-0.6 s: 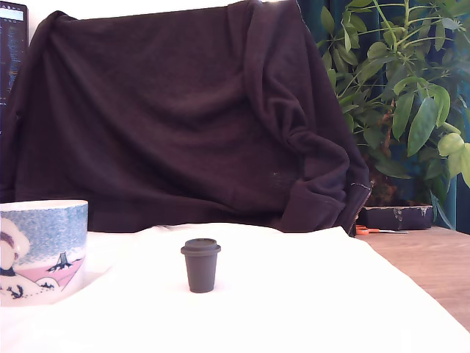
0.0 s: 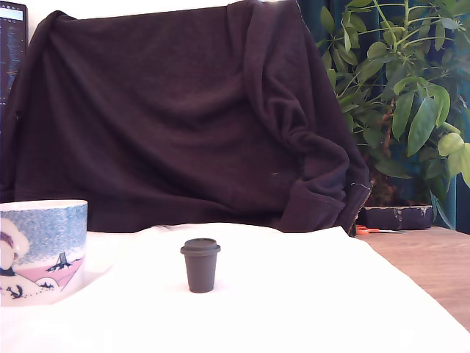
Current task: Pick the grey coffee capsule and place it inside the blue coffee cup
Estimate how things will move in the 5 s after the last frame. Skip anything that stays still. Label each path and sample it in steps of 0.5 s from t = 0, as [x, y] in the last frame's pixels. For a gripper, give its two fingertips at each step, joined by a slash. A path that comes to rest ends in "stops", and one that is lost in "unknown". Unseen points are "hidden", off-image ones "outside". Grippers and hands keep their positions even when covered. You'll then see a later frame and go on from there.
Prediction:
grey coffee capsule: [201, 265] [201, 265] [201, 265] [201, 265] [201, 265] [201, 265] [201, 265] [201, 265] [198, 259] [131, 199] [65, 138]
gripper: outside outside [68, 14]/[68, 13] [140, 104]/[141, 101] [185, 200]/[189, 208] [216, 231]/[231, 249] [208, 246]/[220, 259] [207, 262]/[217, 272] [209, 262]/[215, 268] [171, 166]/[177, 164] [71, 151]/[76, 144]

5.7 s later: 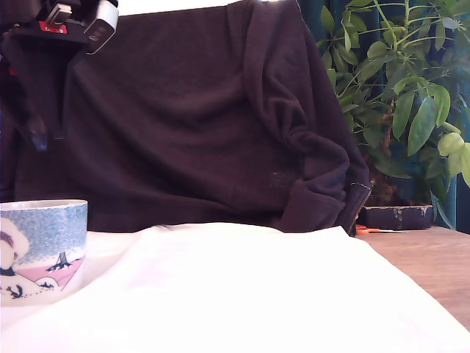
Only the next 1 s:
gripper: [45, 154]/[59, 143] [76, 149]/[93, 140] [70, 27]/[73, 26]

